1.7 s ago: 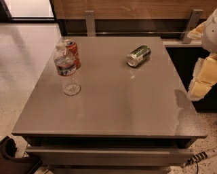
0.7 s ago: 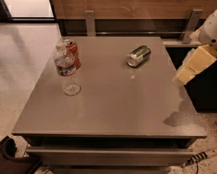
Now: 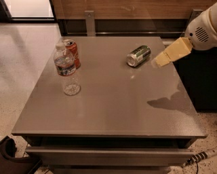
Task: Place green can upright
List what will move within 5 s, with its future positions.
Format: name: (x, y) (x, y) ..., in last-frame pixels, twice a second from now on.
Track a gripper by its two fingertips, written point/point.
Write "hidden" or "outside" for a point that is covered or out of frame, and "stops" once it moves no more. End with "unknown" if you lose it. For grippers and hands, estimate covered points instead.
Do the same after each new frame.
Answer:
robot gripper: (154, 65)/(186, 39) (153, 56)/(190, 40) (152, 48)/(195, 40) (150, 41)/(196, 41) (144, 37)/(190, 44) (139, 33)/(185, 47) (136, 31)/(182, 49) (134, 30)/(179, 51) (131, 29)/(173, 53) (129, 29)/(168, 55) (131, 32)/(165, 57)

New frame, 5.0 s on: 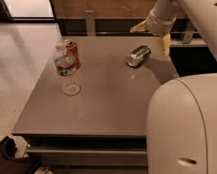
green can: (139, 56) (139, 56) (139, 56) (138, 56) (137, 55) (136, 54) (138, 51) (142, 47) (145, 43) (146, 38) (148, 32)
robot gripper: (131, 32)/(165, 57) (129, 35)/(161, 62) (129, 41)/(155, 64) (130, 48)/(147, 64) (130, 50)/(143, 62) (129, 49)/(142, 62) (132, 46)/(145, 58) (136, 41)/(150, 53) (137, 37)/(153, 50) (137, 32)/(155, 42) (137, 28)/(157, 34)

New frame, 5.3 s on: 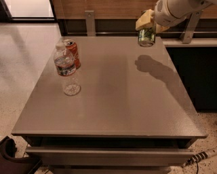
green can: (147, 29) (147, 30) (146, 29) (145, 28) (142, 26) (141, 28) (141, 33) (139, 38) (137, 40) (137, 43) (136, 48)
robot gripper: (137, 29)/(154, 33) (136, 31)/(153, 33) (135, 31)/(151, 32) (134, 29)/(149, 29) (132, 27)/(141, 23) (131, 30)/(140, 24) (132, 36)/(140, 28) (131, 42)/(139, 32) (130, 44)/(137, 35) (129, 46)/(137, 37) (128, 49)/(136, 41)

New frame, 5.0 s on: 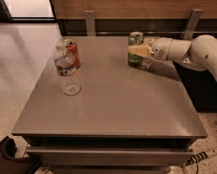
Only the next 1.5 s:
robot gripper: (128, 49)/(136, 41) (128, 52)/(136, 44) stops

